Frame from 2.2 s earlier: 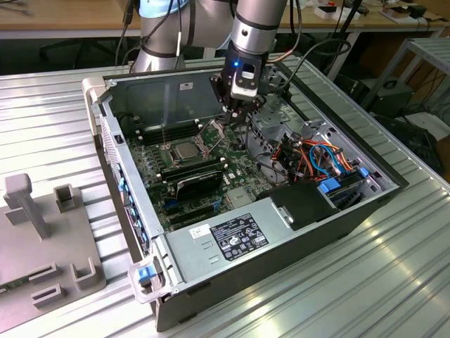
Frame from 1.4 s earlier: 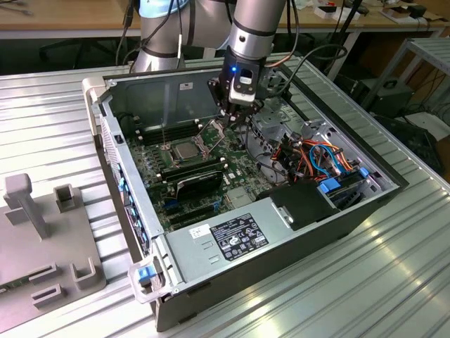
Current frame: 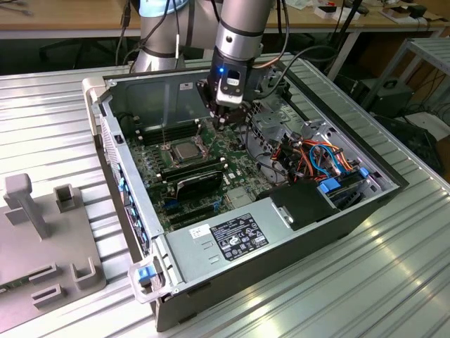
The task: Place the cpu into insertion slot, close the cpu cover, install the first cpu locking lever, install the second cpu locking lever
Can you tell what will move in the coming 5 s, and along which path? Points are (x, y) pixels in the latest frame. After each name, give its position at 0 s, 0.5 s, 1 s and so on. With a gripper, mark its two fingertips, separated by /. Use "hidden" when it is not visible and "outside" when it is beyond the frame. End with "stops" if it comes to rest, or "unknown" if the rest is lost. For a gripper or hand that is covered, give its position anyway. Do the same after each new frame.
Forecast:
metal CPU socket cover: (205, 135) (203, 135) (201, 135) (193, 144) (187, 150) stops
gripper: (217, 126)/(216, 126) (212, 127)/(212, 127) (208, 127)/(208, 127) (203, 128)/(203, 128) (198, 129)/(197, 129) (188, 131)/(188, 131) (188, 131)/(188, 131) (188, 131)/(188, 131) (188, 131)/(187, 131) (187, 130)/(187, 130) (185, 127)/(185, 127)

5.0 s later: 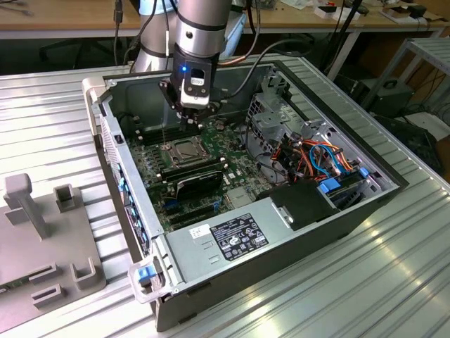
gripper: (185, 127)/(185, 127) (185, 127)/(185, 127) (181, 128)/(181, 128) (176, 129)/(176, 129) (170, 130)/(170, 130) (167, 131)/(167, 131) (166, 130)/(166, 130) (165, 127)/(165, 127) (164, 121)/(164, 121) stops

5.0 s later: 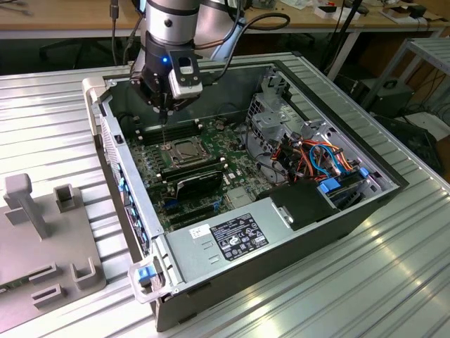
gripper: (164, 121)/(163, 121) (152, 123)/(152, 123) (152, 123)/(151, 123) (151, 123)/(151, 123) (151, 123)/(151, 123) (151, 120)/(151, 120) (153, 118)/(153, 118) (156, 116)/(156, 116) stops

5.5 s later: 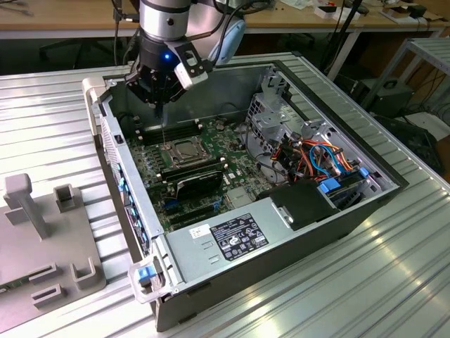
thin metal CPU locking lever: (163, 131) (163, 131) (164, 131) (164, 131) (164, 131) (164, 131) (167, 132) (170, 133) (174, 133) stops
gripper: (158, 115)/(158, 115) (159, 117)/(159, 117) (160, 118)/(160, 118) (160, 118)/(160, 118) (160, 118)/(160, 118) (159, 118)/(159, 118) (156, 118)/(156, 118) (156, 117)/(155, 117) (157, 117)/(156, 117) (161, 118)/(161, 118) (167, 119)/(167, 119)

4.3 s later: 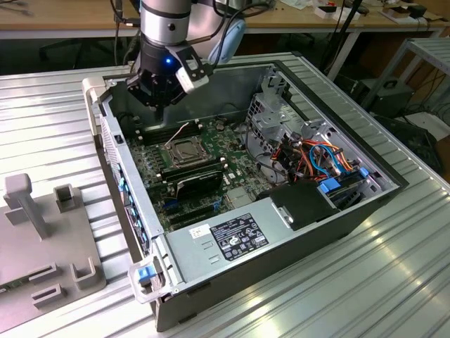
gripper: (159, 117)/(159, 117) (165, 118)/(165, 118) (170, 120)/(170, 120) (175, 122)/(175, 122) (179, 123)/(178, 123) (181, 124)/(181, 124) (181, 125)/(181, 125) (176, 128)/(176, 128) (175, 131)/(174, 131) (176, 132)/(176, 132) (179, 131)/(178, 131)

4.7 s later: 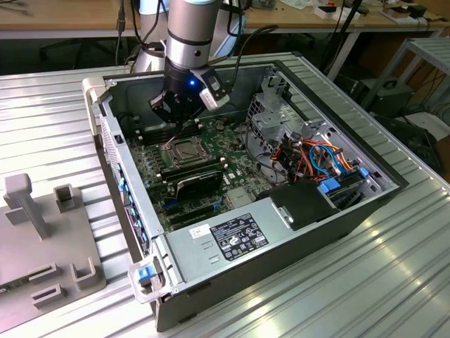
gripper: (177, 132)/(177, 132) (179, 131)/(179, 131) (181, 131)/(181, 131) (183, 132)/(183, 132) (184, 132)/(184, 132) (185, 132)/(185, 132) stops

